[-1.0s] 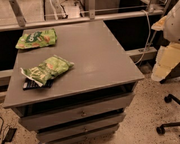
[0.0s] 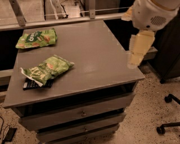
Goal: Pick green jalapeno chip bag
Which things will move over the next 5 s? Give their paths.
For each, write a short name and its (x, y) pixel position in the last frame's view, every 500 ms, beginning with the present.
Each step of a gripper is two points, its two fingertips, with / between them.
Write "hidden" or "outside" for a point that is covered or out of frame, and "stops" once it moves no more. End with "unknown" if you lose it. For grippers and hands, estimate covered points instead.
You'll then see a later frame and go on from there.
green jalapeno chip bag: (47, 70) (47, 70) (47, 70) (47, 70) (47, 70) (47, 70) (47, 70) (47, 70) (47, 70) (48, 68) (51, 63)
robot gripper with yellow fingers: (132, 67)/(122, 18) (93, 70)/(77, 23) (55, 73)/(31, 27) (51, 75)/(27, 29) (50, 76)/(26, 30) (55, 82)/(32, 45) (63, 86)/(43, 56) (58, 81)/(45, 60) (53, 77)/(46, 64) (52, 71)/(49, 66) (53, 61)/(51, 58)

